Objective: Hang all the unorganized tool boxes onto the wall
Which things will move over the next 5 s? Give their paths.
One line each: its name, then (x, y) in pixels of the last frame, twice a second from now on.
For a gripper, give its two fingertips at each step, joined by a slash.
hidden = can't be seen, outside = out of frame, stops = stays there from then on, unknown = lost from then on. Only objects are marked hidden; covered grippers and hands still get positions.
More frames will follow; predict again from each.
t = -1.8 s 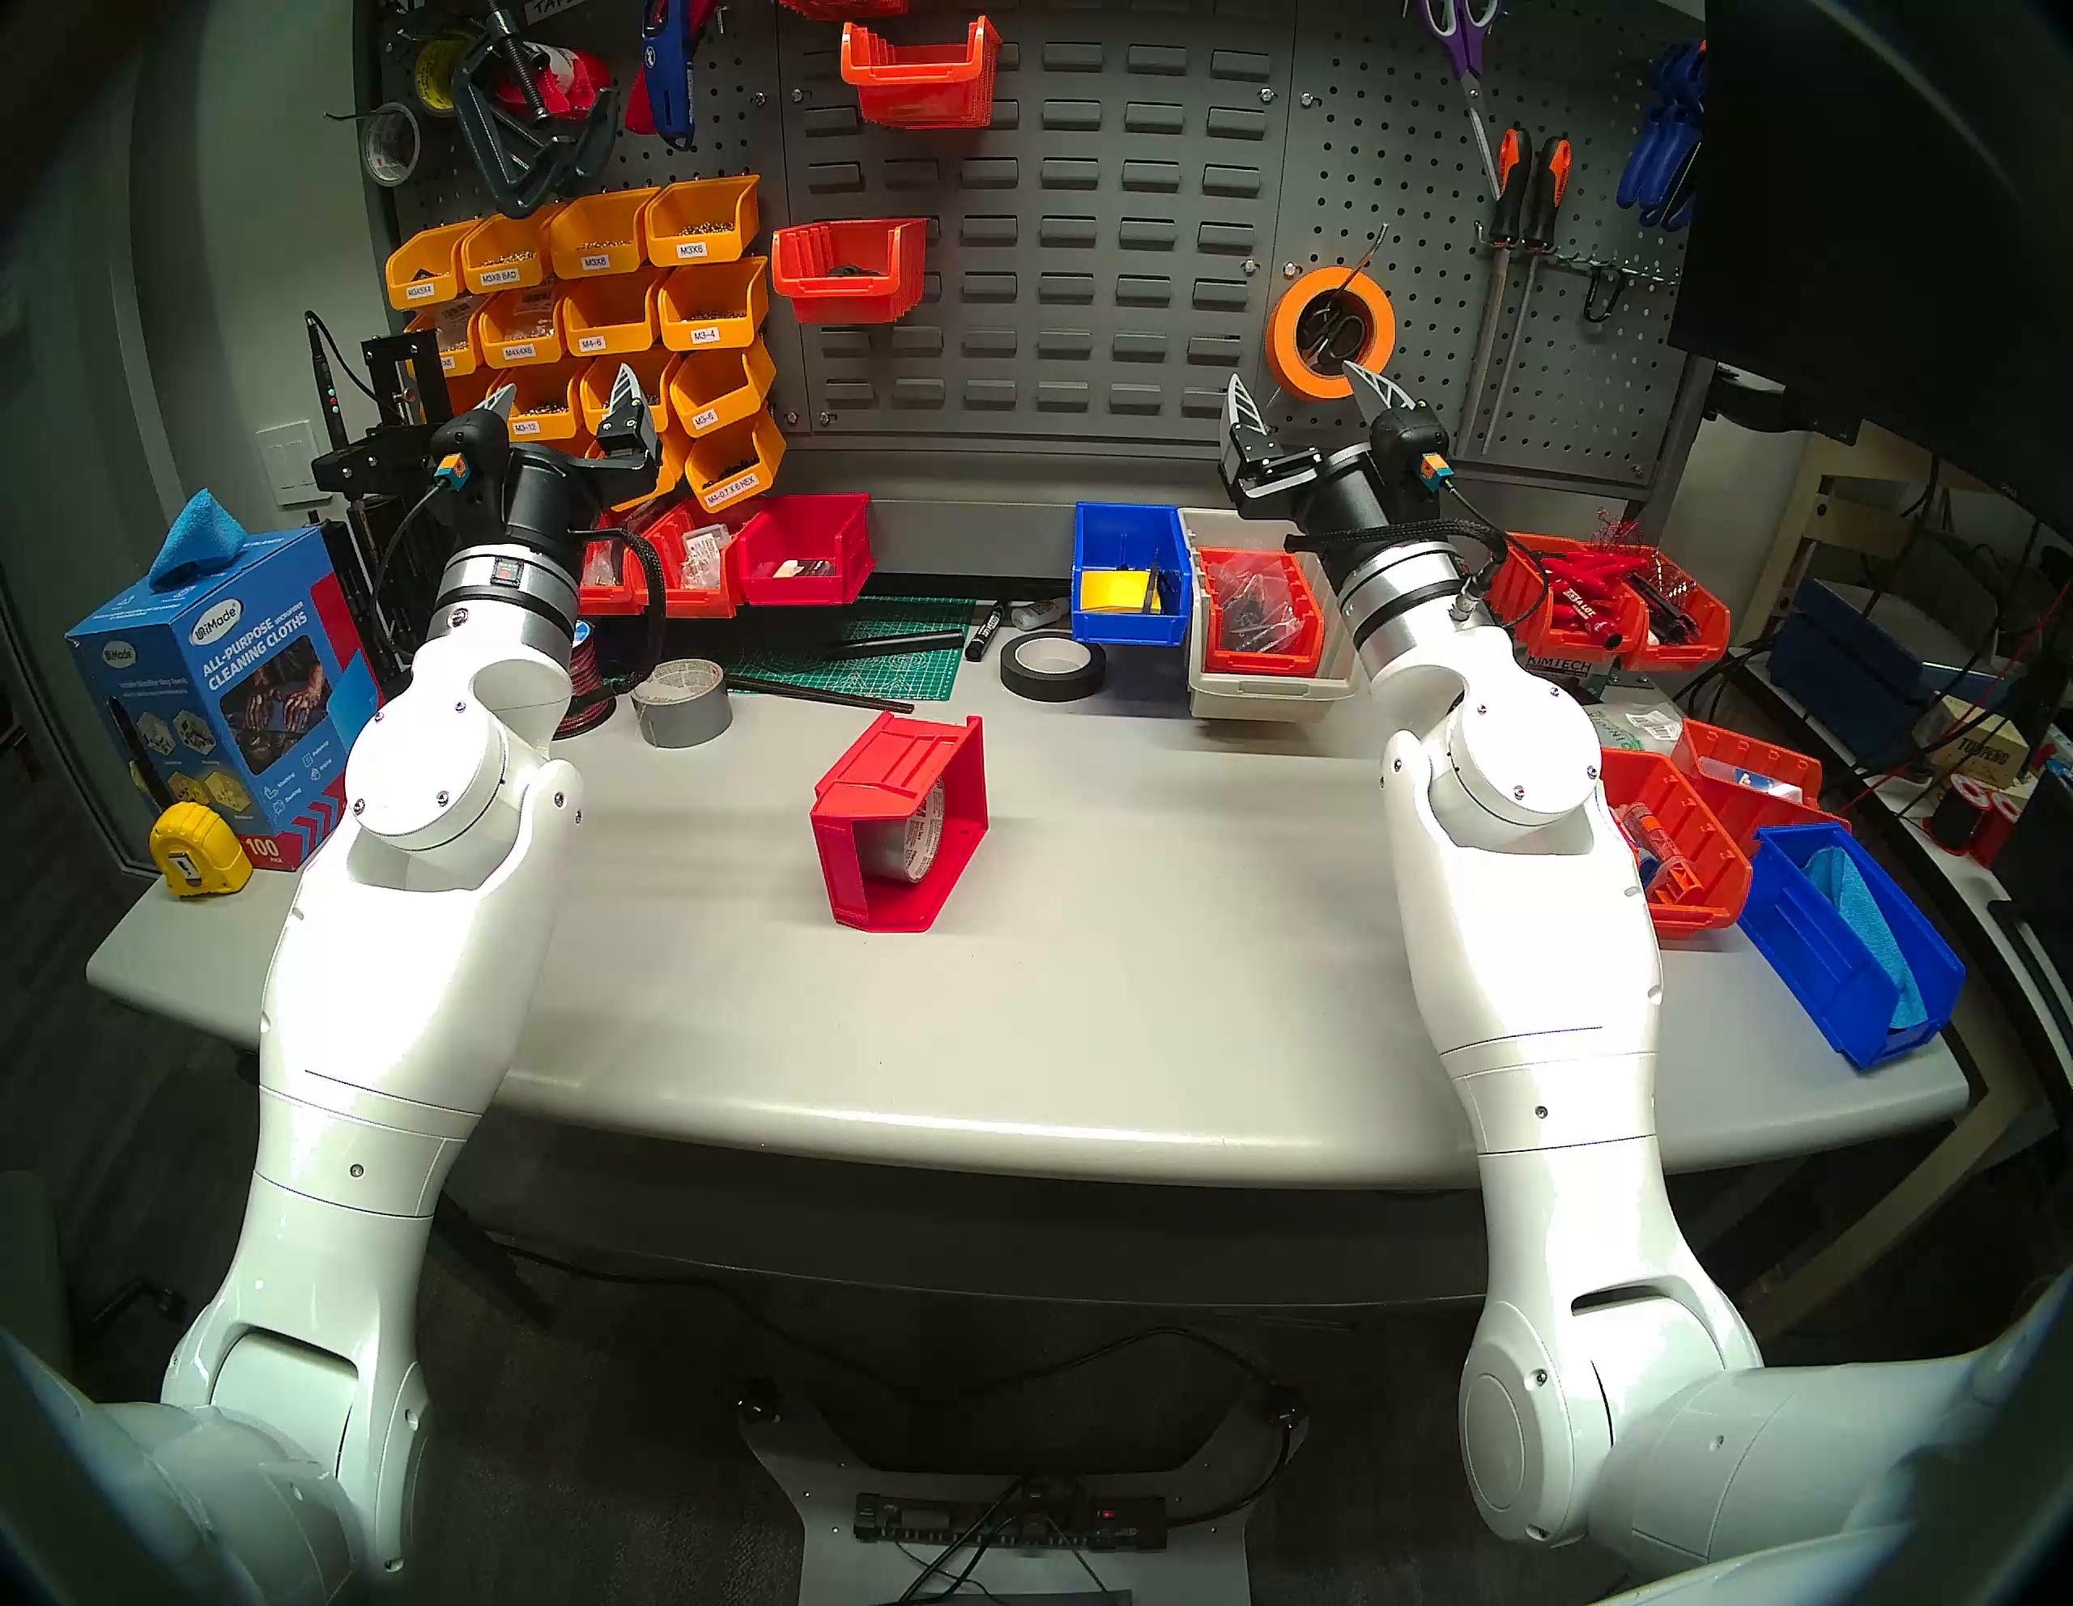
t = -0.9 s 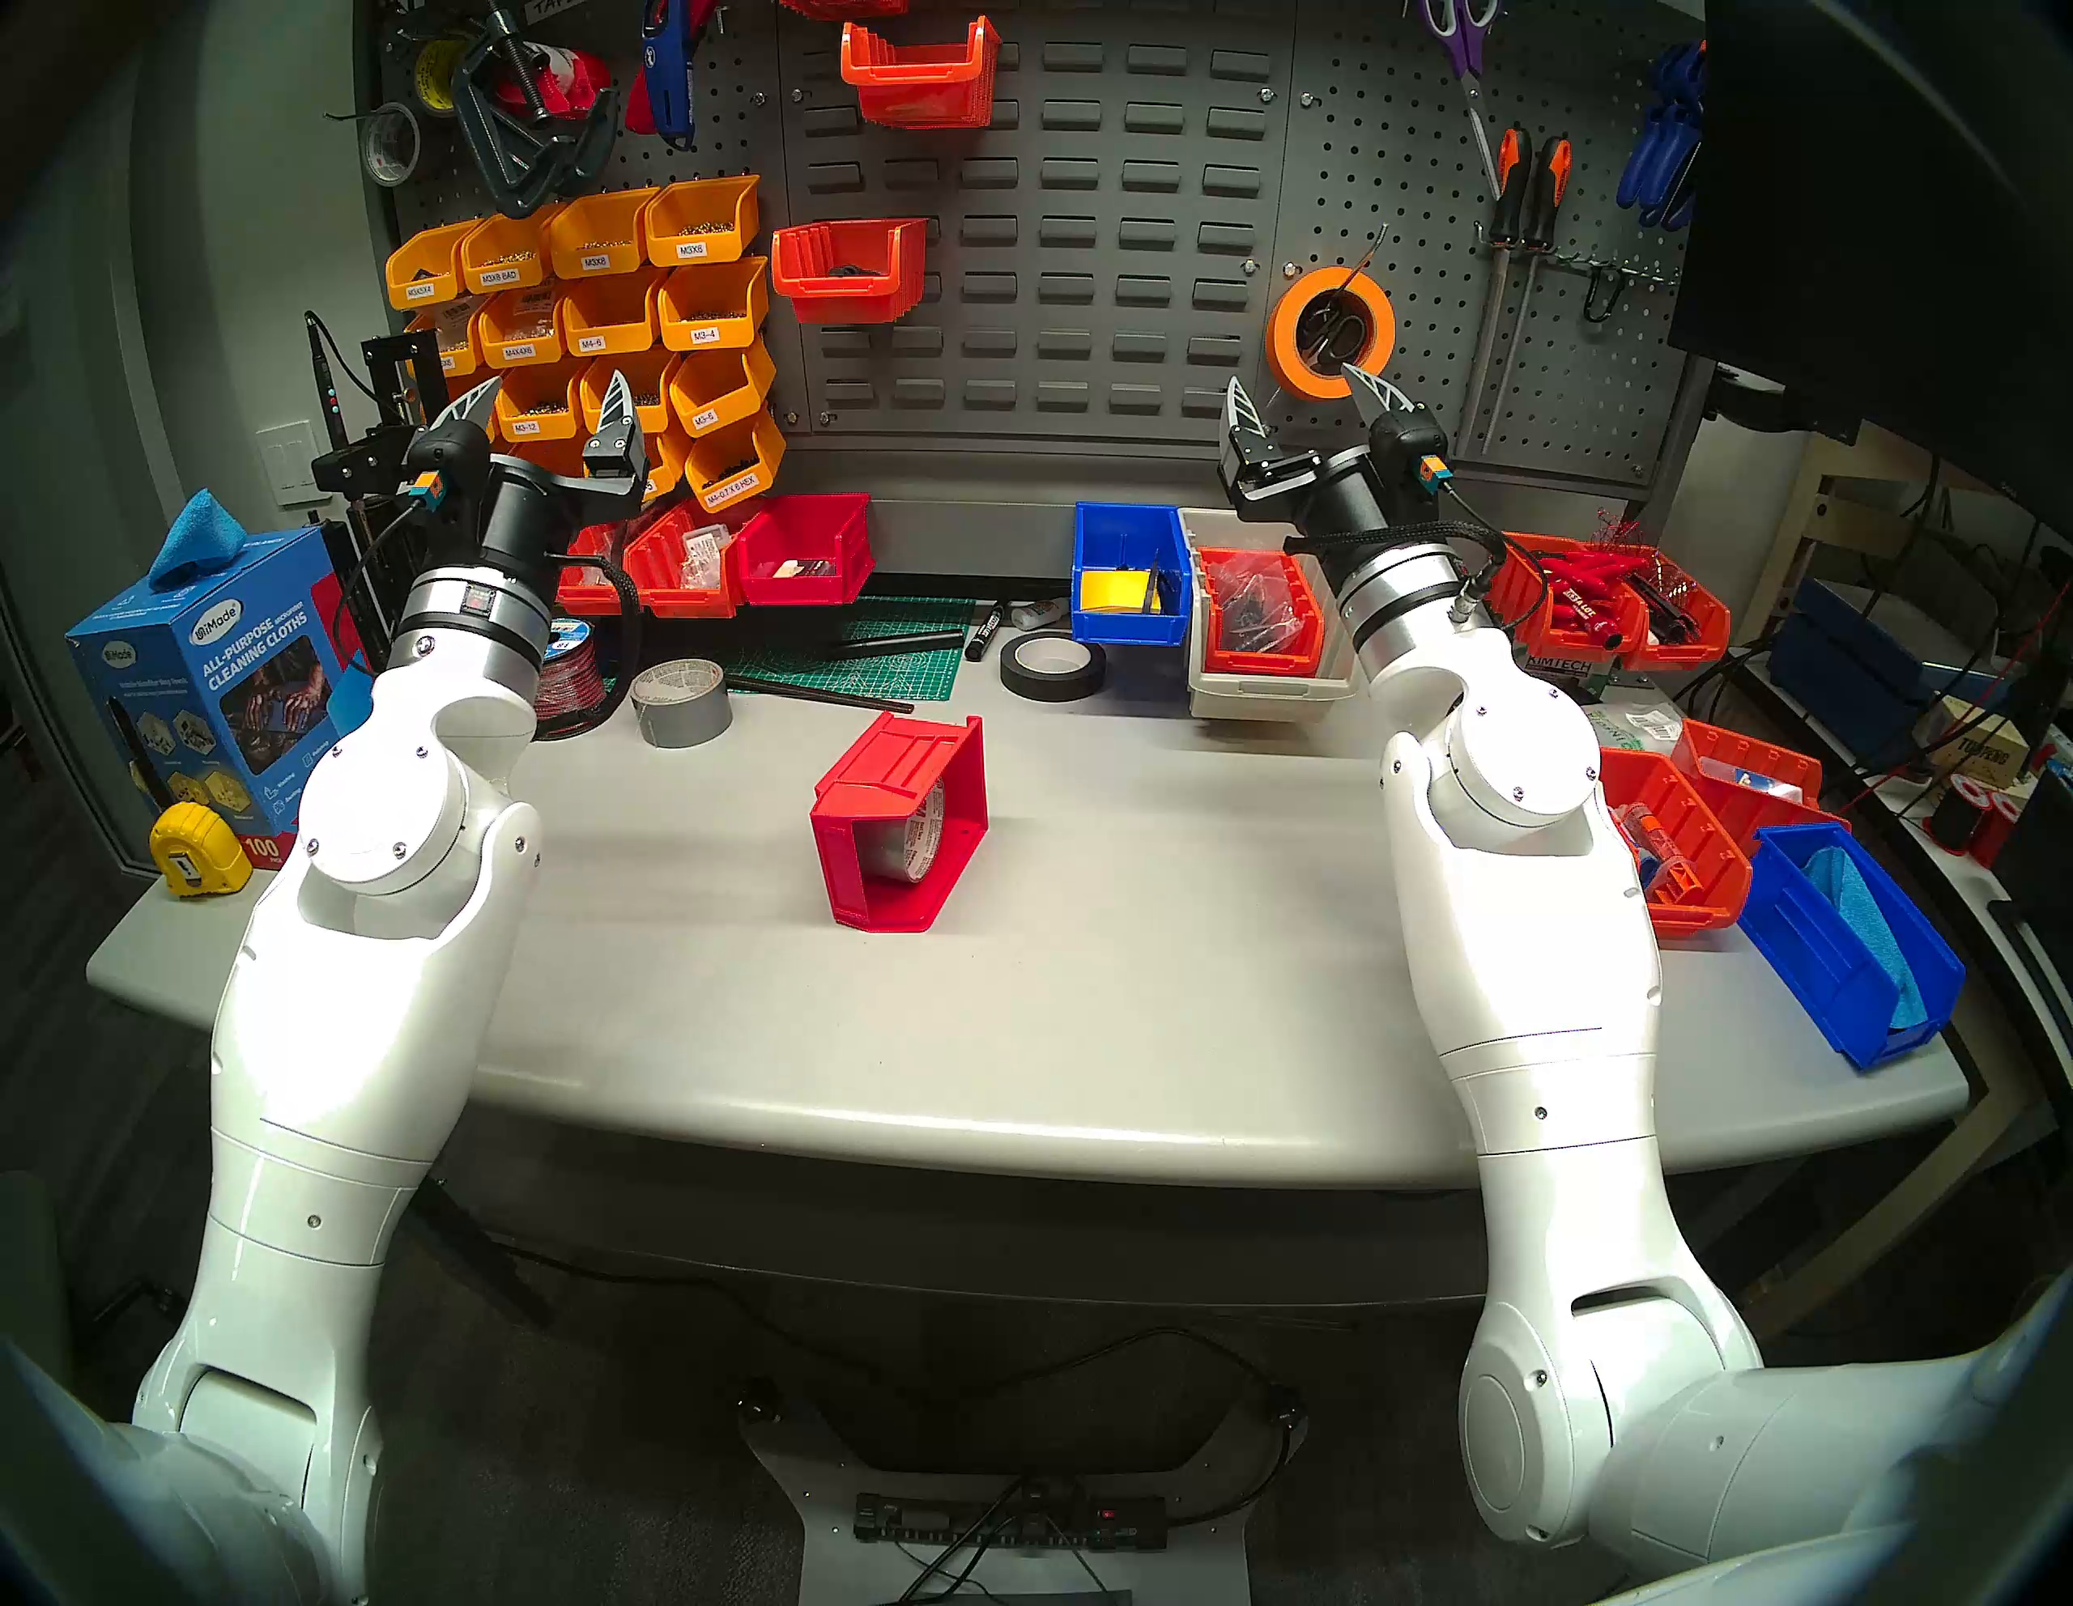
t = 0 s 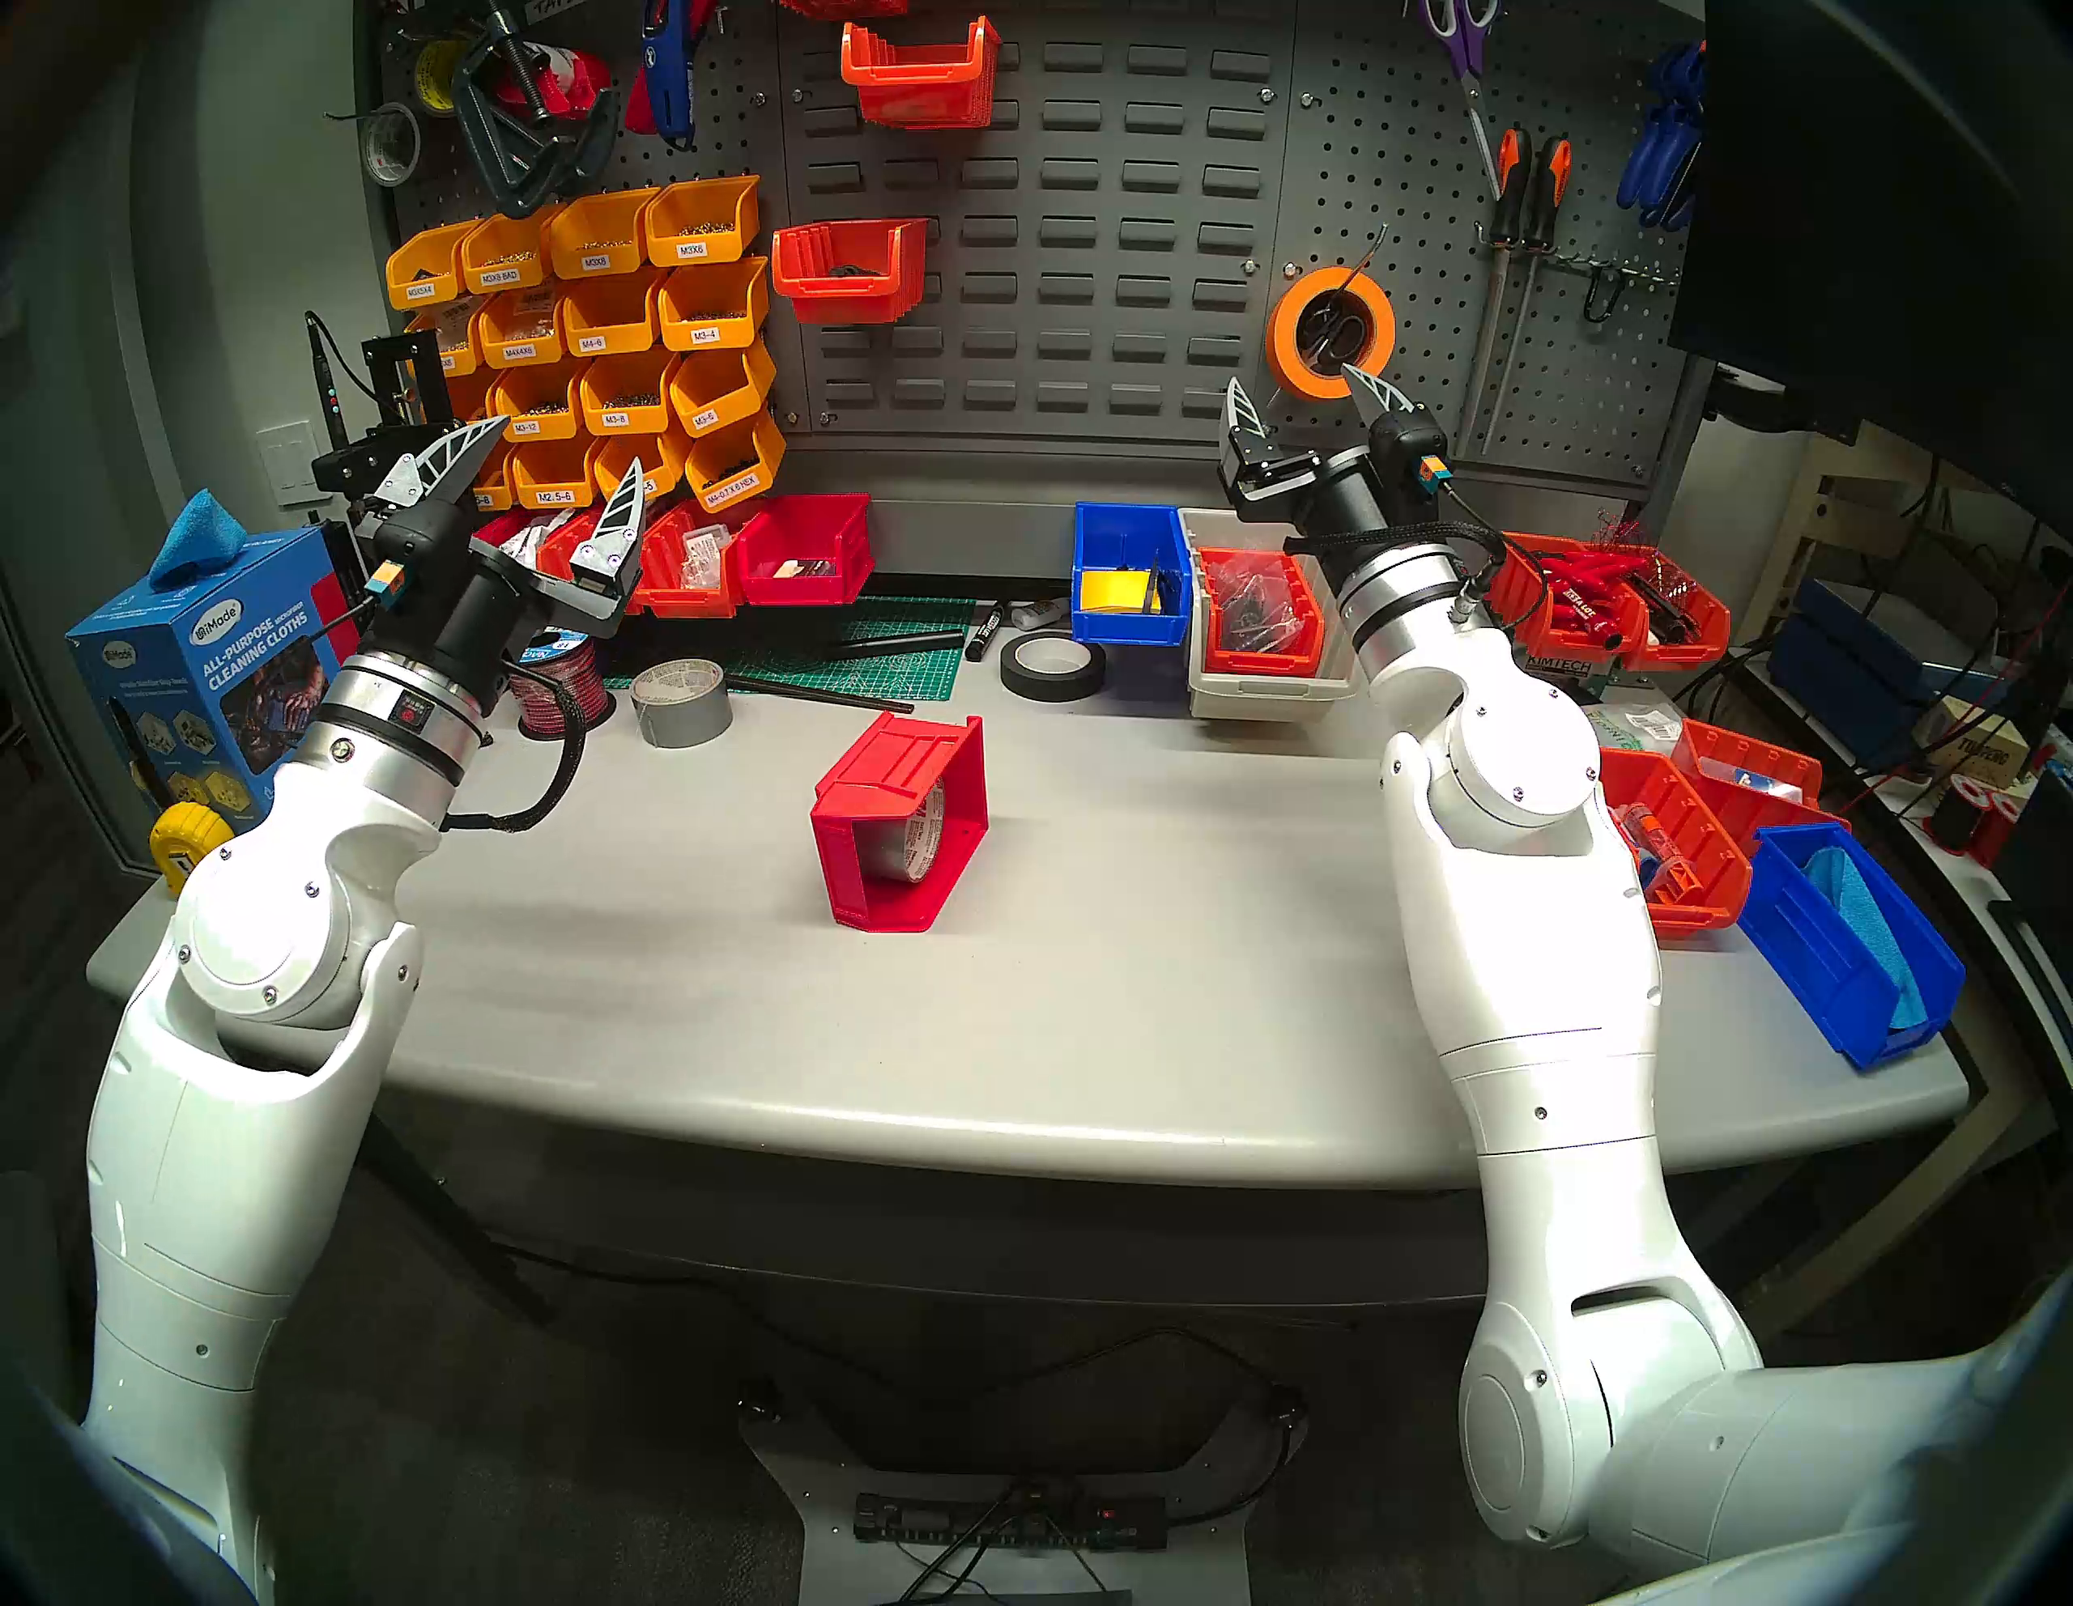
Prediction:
robot's left gripper: (473, 463)/(602, 503) (490, 485)/(621, 558) (526, 535)/(651, 629) (549, 577)/(667, 686) (592, 663)/(692, 789) (695, 744)/(769, 868) (729, 741)/(795, 860) (744, 747)/(796, 865) (772, 763)/(808, 880) (801, 747)/(832, 866) (826, 727)/(855, 846)

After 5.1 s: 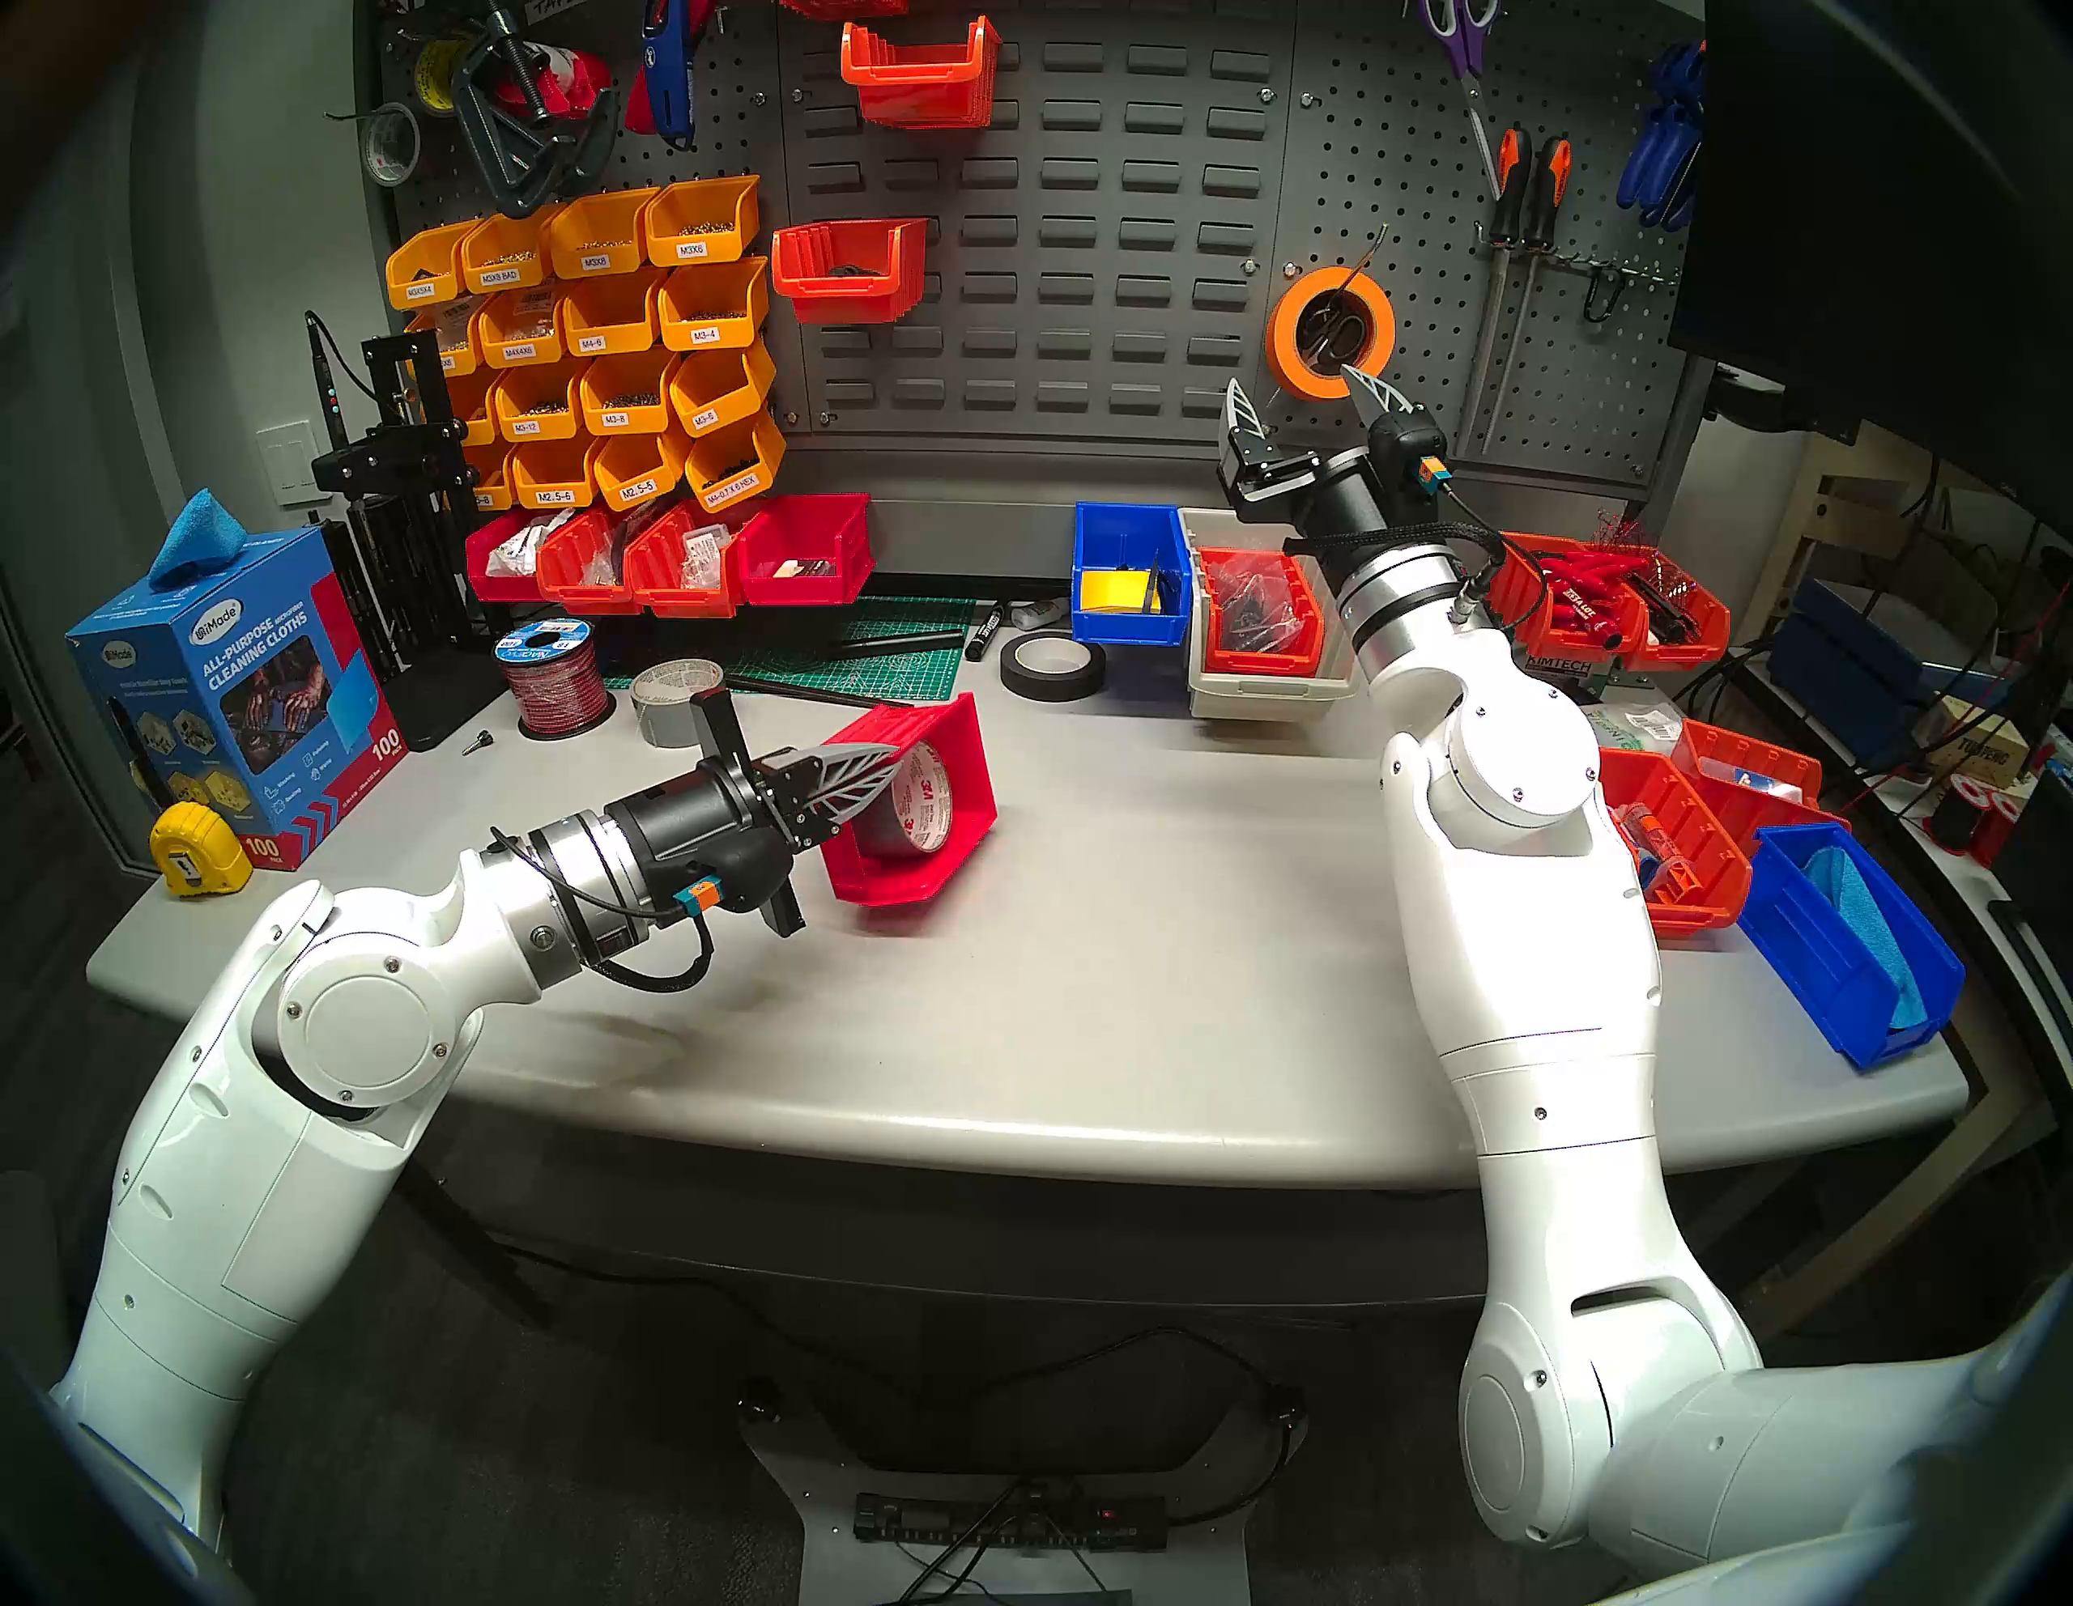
red plastic storage bin: (904, 800) (910, 732) (875, 677) (857, 688) (824, 729) (815, 762) (807, 796) stops
robot's left gripper: (824, 716)/(857, 835) (834, 701)/(837, 706) (780, 663)/(784, 665) (756, 695)/(761, 697) (715, 735)/(719, 736) (668, 723)/(770, 750) (667, 722)/(769, 749) (631, 709)/(734, 734) (659, 728)/(757, 763) (634, 721)/(727, 742) (645, 757)/(733, 788)

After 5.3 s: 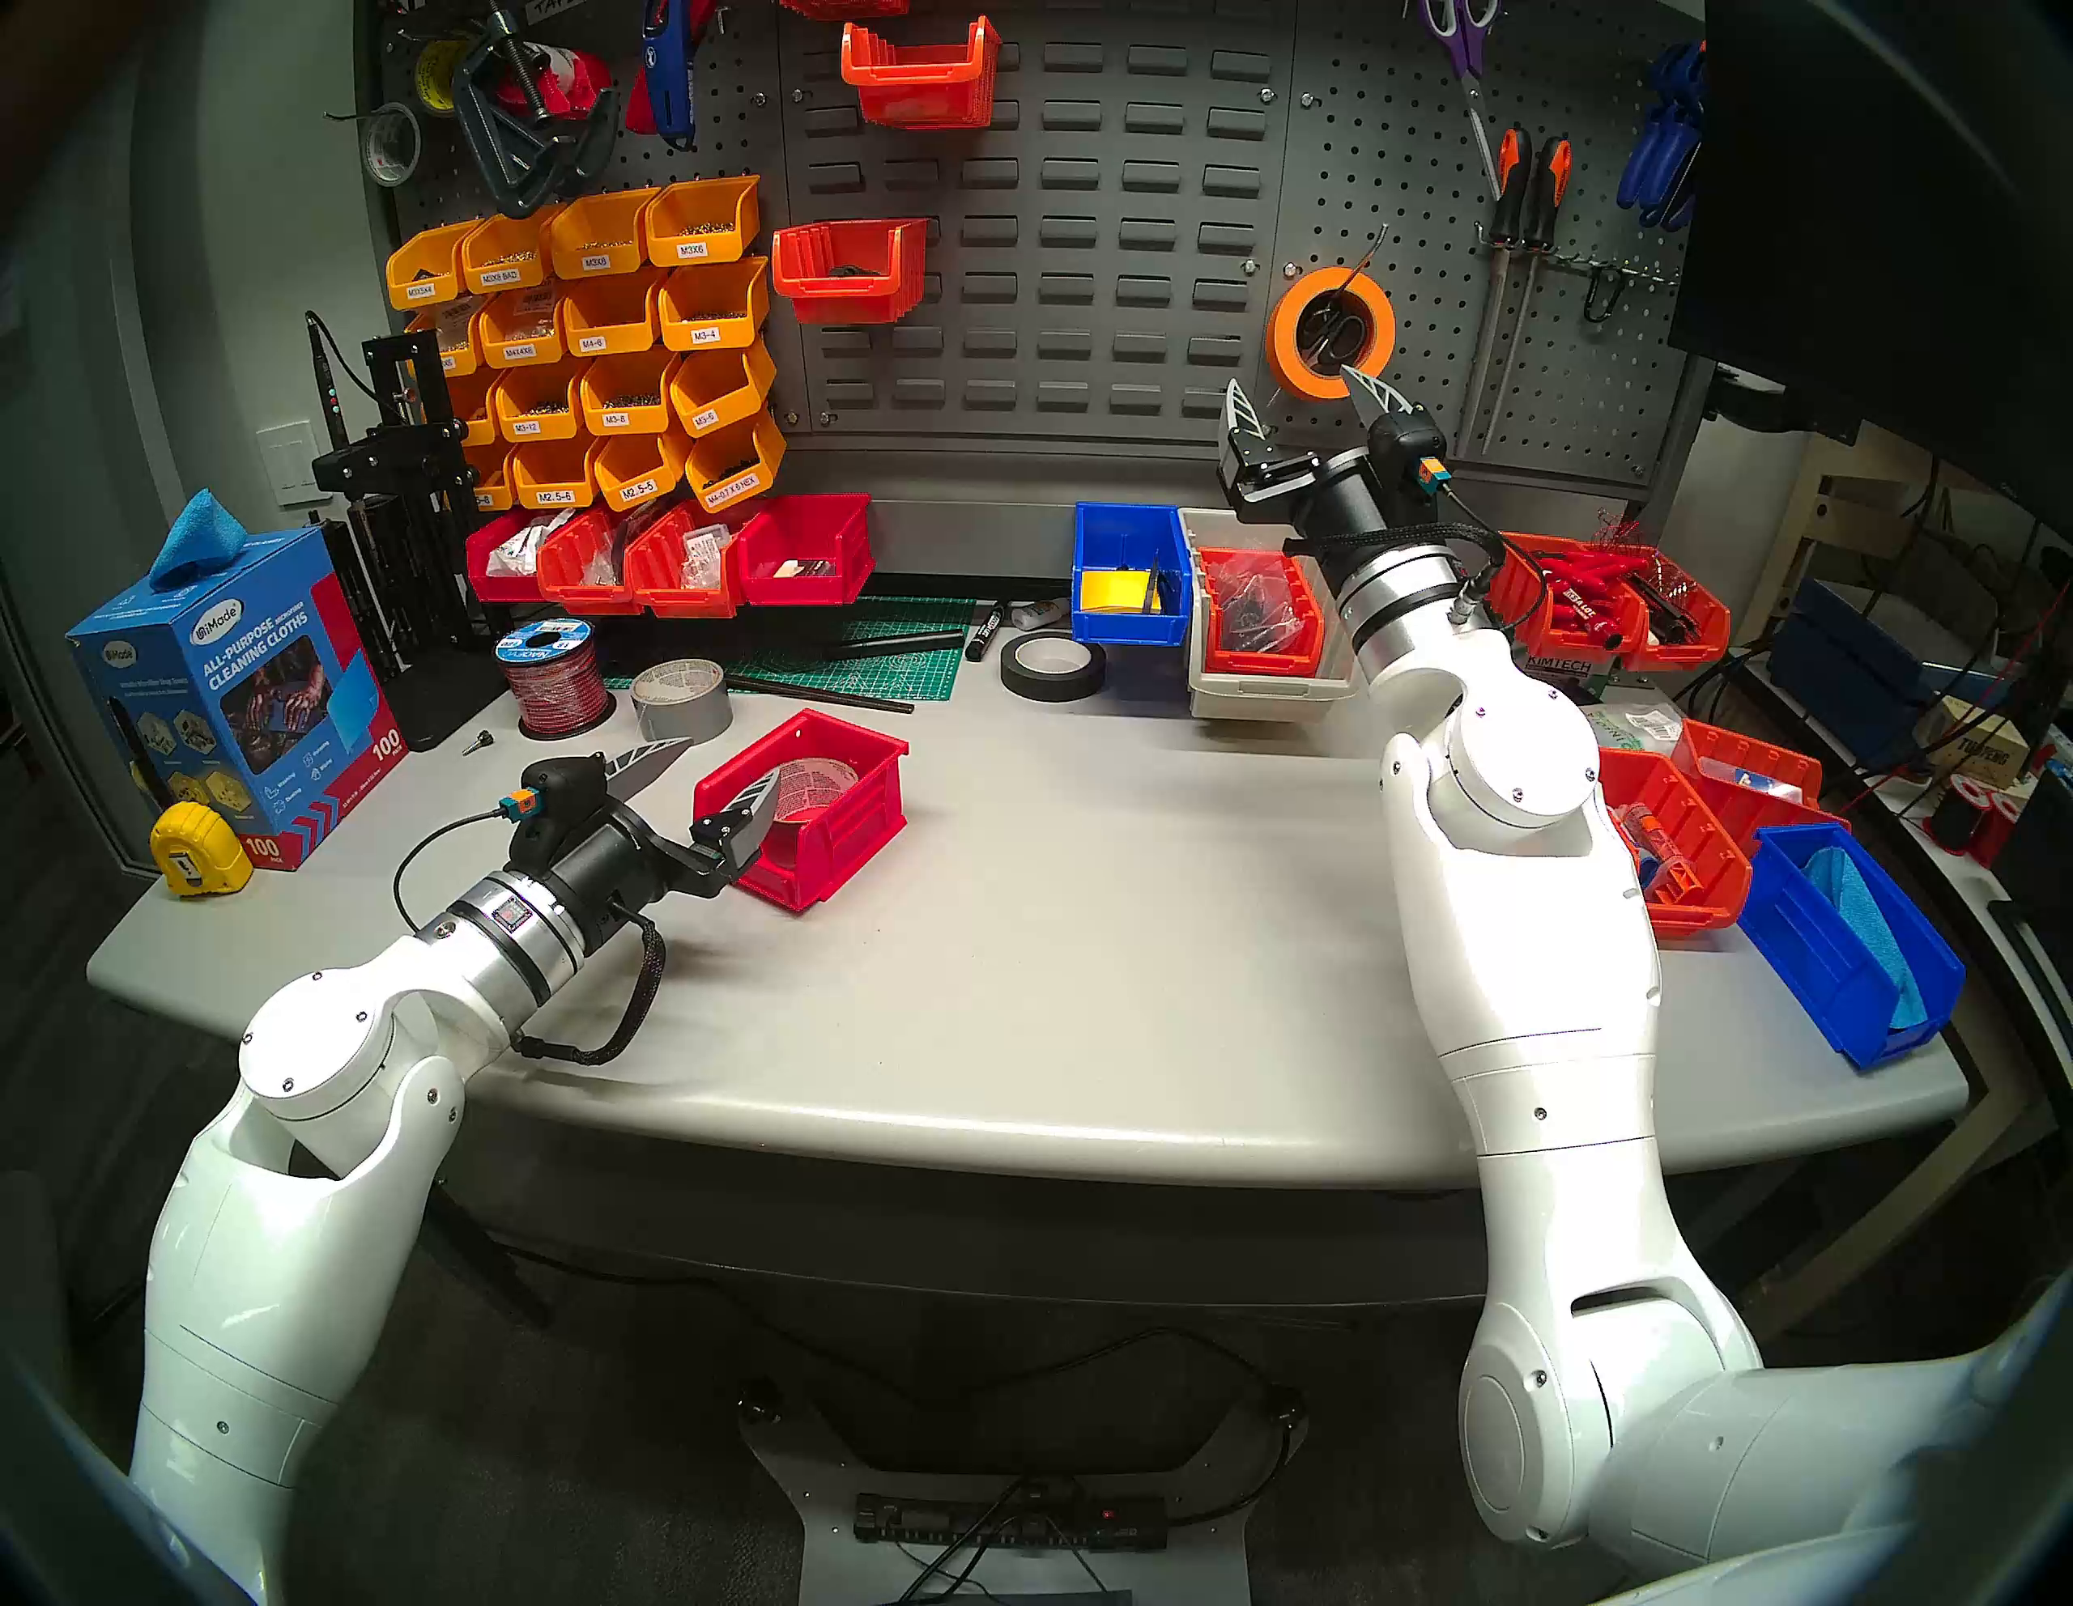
red plastic storage bin: (803, 809) (803, 809) (803, 809) (803, 809) (798, 799) (790, 784) (827, 760) (864, 736) (897, 688) (918, 638) (935, 589)
robot's left gripper: (653, 768)/(739, 801) (643, 774)/(726, 804) (643, 781)/(726, 814) (644, 781)/(725, 812) (655, 784)/(711, 804) (687, 783)/(690, 784) (736, 764)/(739, 764) (773, 742)/(776, 742) (808, 696)/(811, 697) (840, 664)/(844, 664) (859, 595)/(863, 595)

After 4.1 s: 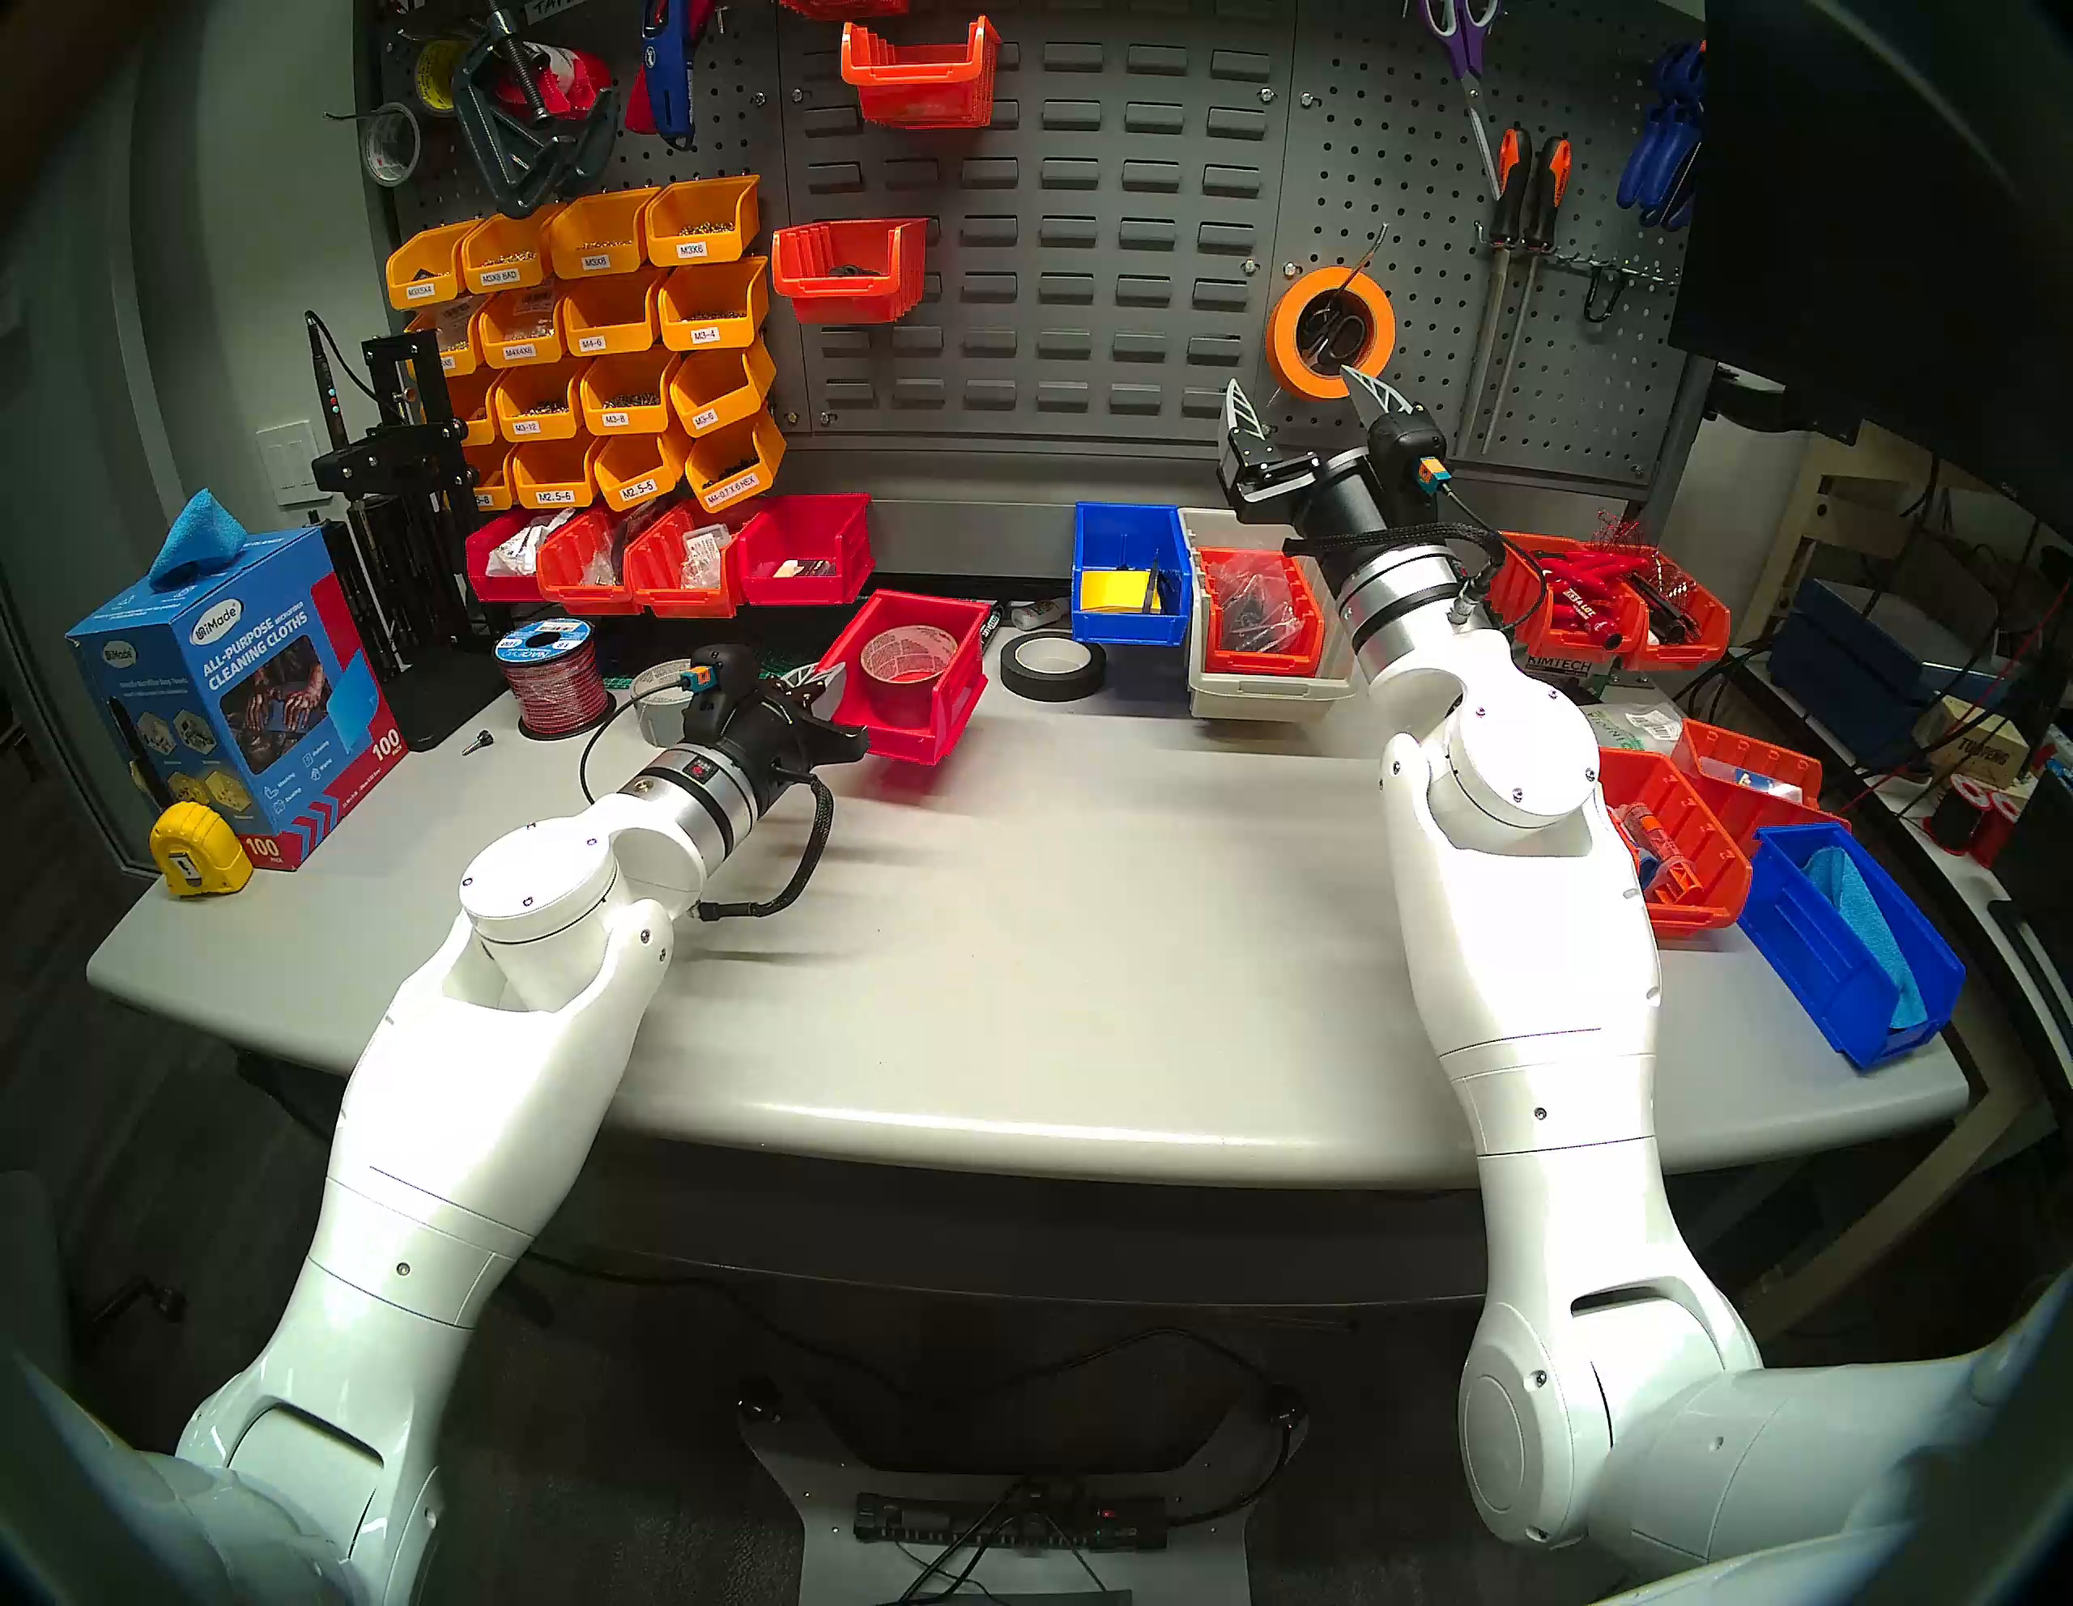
red plastic storage bin: (904, 677) (921, 628) (938, 580) (956, 542) stops
robot's left gripper: (814, 685)/(817, 685) (845, 657)/(849, 657) (861, 581)/(865, 581) (881, 546)/(884, 546) (905, 547)/(908, 546) (925, 550)/(928, 550) (912, 535)/(915, 535) (918, 530)/(922, 530) stops

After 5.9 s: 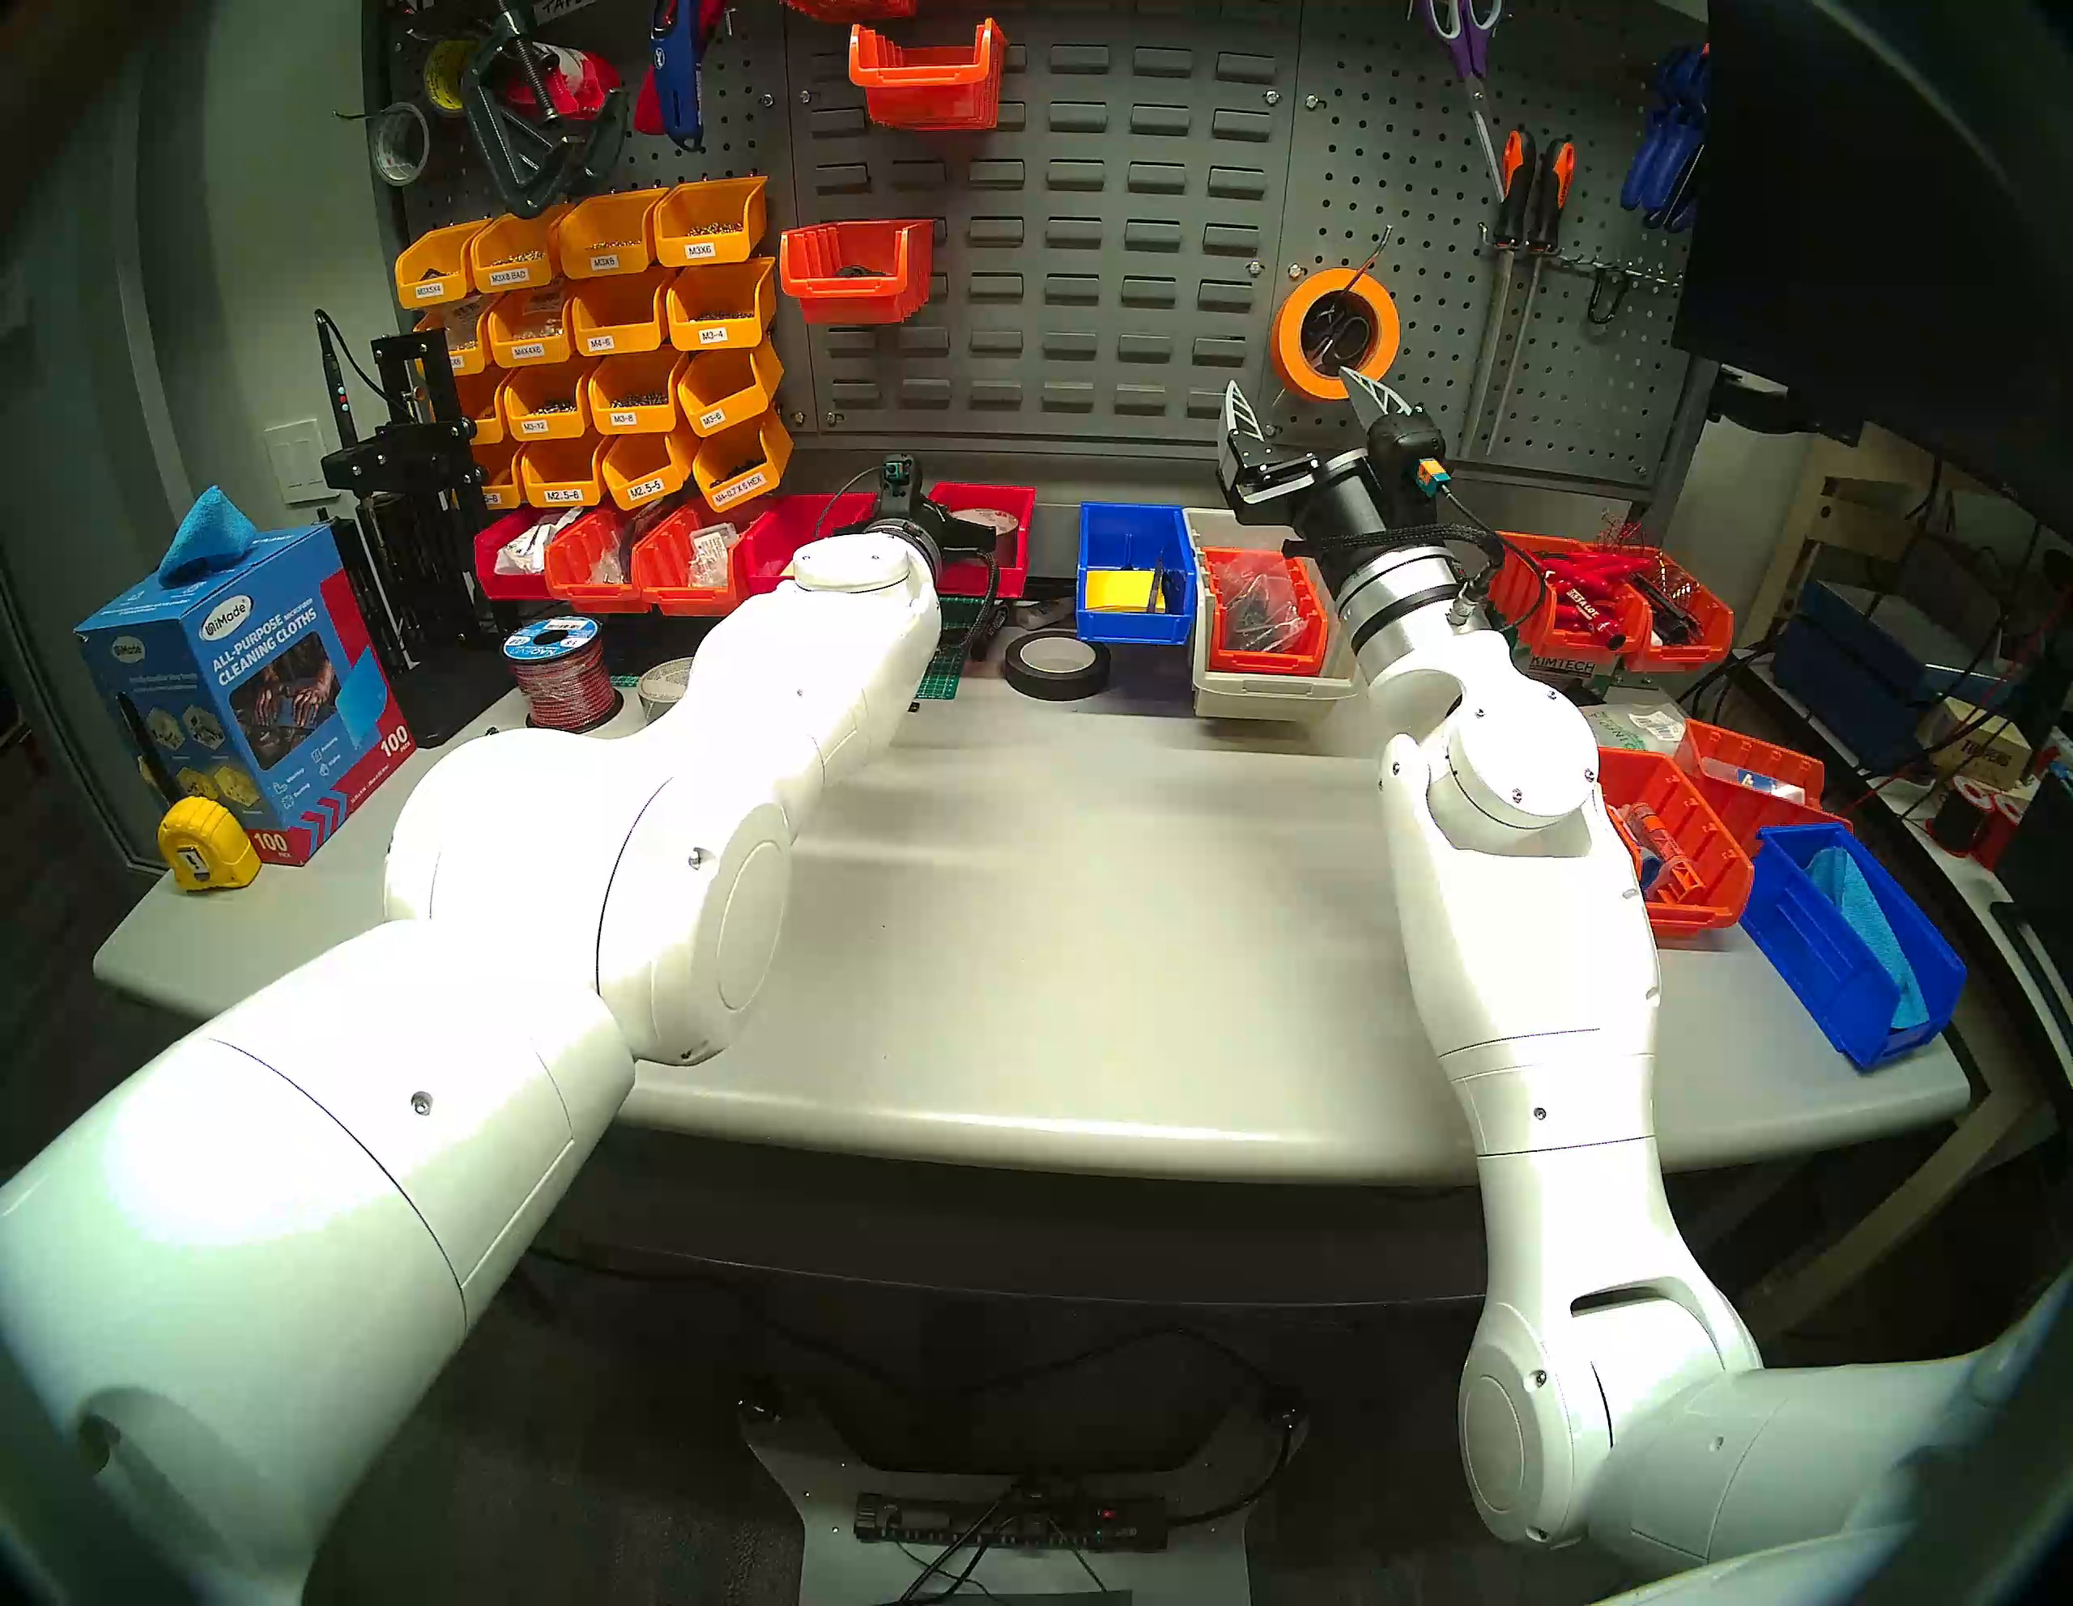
red plastic storage bin: (972, 541) (984, 548) (994, 554) stops
robot's left gripper: (924, 516)/(936, 516) (912, 526)/(930, 527) (887, 520)/(958, 528) (888, 519)/(958, 527) (889, 520)/(960, 525) (898, 513)/(970, 521) (917, 461)/(998, 469) (879, 464)/(960, 466) (851, 447)/(936, 451) (806, 443)/(893, 449) (784, 499)/(872, 509)

